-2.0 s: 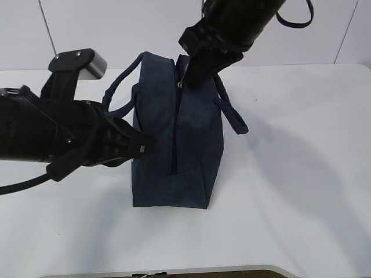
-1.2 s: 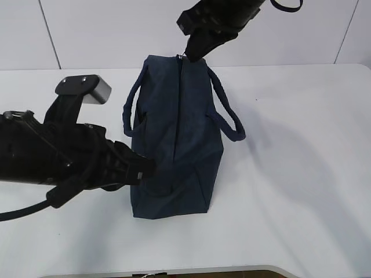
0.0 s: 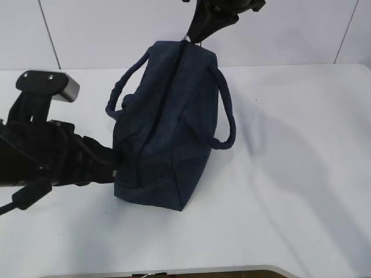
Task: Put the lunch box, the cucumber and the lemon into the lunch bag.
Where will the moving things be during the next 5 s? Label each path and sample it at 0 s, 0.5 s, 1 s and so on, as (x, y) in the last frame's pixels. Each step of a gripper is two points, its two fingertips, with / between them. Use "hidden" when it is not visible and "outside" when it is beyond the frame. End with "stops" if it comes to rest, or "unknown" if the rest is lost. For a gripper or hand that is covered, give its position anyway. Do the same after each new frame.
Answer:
navy fabric lunch bag: (166, 125) (155, 119) (127, 109) (119, 113) (137, 116) (150, 126) (163, 138) stops
robot's left gripper: (123, 159)/(123, 159) (97, 137)/(97, 138) (39, 91)/(39, 91) (50, 98)/(50, 98) (71, 105)/(71, 105) (88, 127)/(89, 127) (85, 128)/(85, 129) stops
robot's right gripper: (195, 37)/(195, 37) (192, 37)/(192, 37) (184, 38)/(184, 39) (190, 54)/(190, 54) (200, 62)/(201, 62) (229, 82)/(229, 82) (243, 99)/(243, 98) (243, 102)/(244, 102) (238, 94)/(238, 94) (221, 95)/(221, 95) (233, 86)/(233, 86)

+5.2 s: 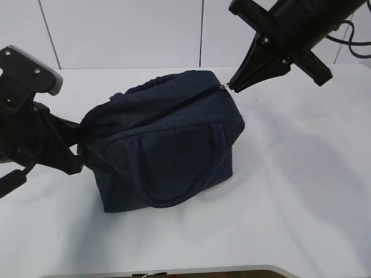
navy fabric lunch bag: (163, 140) (165, 140) (165, 142) (162, 143) (163, 143) (161, 146) (157, 142) (148, 144) (129, 150) (118, 152) (115, 153)
robot's left gripper: (86, 131)/(86, 131) (86, 131)/(86, 131) (85, 131)/(85, 131) (84, 129)/(84, 129) (83, 128)/(83, 128) (82, 128)/(82, 128) (69, 117)/(87, 127) (70, 102)/(93, 124) (110, 101)/(125, 127) (147, 110)/(157, 134) (146, 128)/(147, 131)
robot's right gripper: (234, 87)/(234, 87) (250, 86)/(250, 87) (254, 103)/(254, 103) (256, 94)/(256, 94) (260, 98)/(260, 98) (253, 111)/(253, 111) (234, 110)/(234, 110) (216, 116)/(217, 116) (192, 120)/(192, 120) (188, 120)/(188, 120) (188, 119)/(188, 120)

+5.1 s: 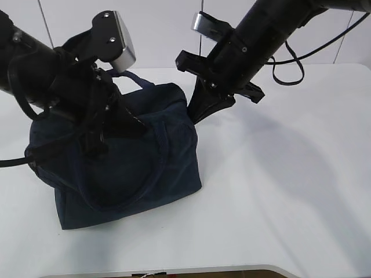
navy fabric lunch bag: (115, 153) (113, 153) (110, 154) (110, 154) (108, 154) (99, 146) (96, 136) (95, 126) stops
robot's left gripper: (145, 129)/(145, 130) (137, 130)/(137, 131) (136, 130)/(137, 131) (136, 130)/(136, 131) (135, 130)/(135, 131) (121, 128)/(121, 129) (120, 98)/(120, 99) (119, 83)/(122, 109) (92, 56)/(97, 95) outside outside
robot's right gripper: (188, 120)/(188, 120) (205, 118)/(205, 118) (206, 129)/(207, 129) (206, 143)/(206, 143) (203, 147)/(204, 147) (193, 131)/(210, 131) (214, 117)/(222, 104) (215, 113)/(220, 99) (218, 96)/(223, 80) (237, 53)/(245, 35) outside

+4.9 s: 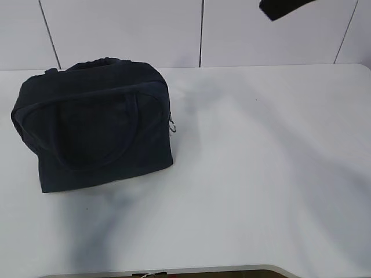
robot's right gripper: (269, 8)/outside outside outside stops

